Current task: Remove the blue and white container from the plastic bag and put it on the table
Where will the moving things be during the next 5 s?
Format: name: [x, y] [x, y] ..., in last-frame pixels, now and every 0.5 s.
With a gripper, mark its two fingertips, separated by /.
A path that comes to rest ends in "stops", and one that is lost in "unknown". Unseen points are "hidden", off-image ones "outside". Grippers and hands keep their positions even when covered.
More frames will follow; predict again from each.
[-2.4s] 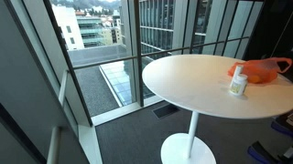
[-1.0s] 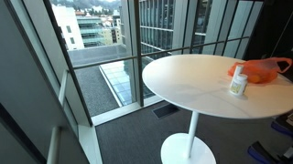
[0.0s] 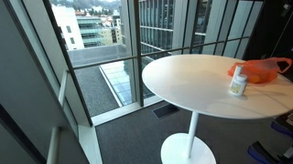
gripper: outside/[285, 18] outside/[285, 18] outside/[284, 20] outside/[278, 34] outside/[279, 46] outside/[276, 55] outside/[270, 59] [291, 62]/[270, 60] [291, 65]/[269, 64] [285, 65]/[264, 64] [278, 65]/[258, 64]

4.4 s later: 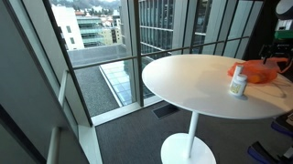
blue and white container: [247, 70] [247, 70] [247, 70] [247, 70] [247, 70] [247, 70] [247, 70] [247, 70] [247, 70] [248, 69] [252, 66]
gripper: [287, 65]/[265, 64] [280, 65]/[259, 64] [272, 65]/[252, 64] [266, 67]/[248, 66] [260, 69]/[243, 67] [258, 70]/[241, 68] [256, 71]/[239, 68] [253, 73]/[237, 70] [249, 74]/[238, 72] [250, 71]/[239, 69] [254, 66]/[242, 64]

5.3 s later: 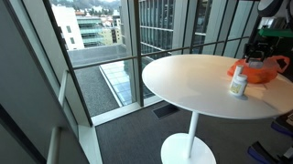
blue and white container: [255, 64] [261, 61] [264, 61] [261, 65] [259, 73] [257, 81] [256, 86] [255, 89] stops
gripper: [259, 64]/[247, 62] [267, 61]/[254, 60] [270, 61]/[256, 60] [267, 64]/[254, 64] [262, 73]/[249, 73] [261, 81]/[249, 82] [263, 82]/[247, 84] [264, 78]/[248, 81] [272, 66]/[254, 69] [278, 53]/[260, 56] [281, 37]/[263, 41]

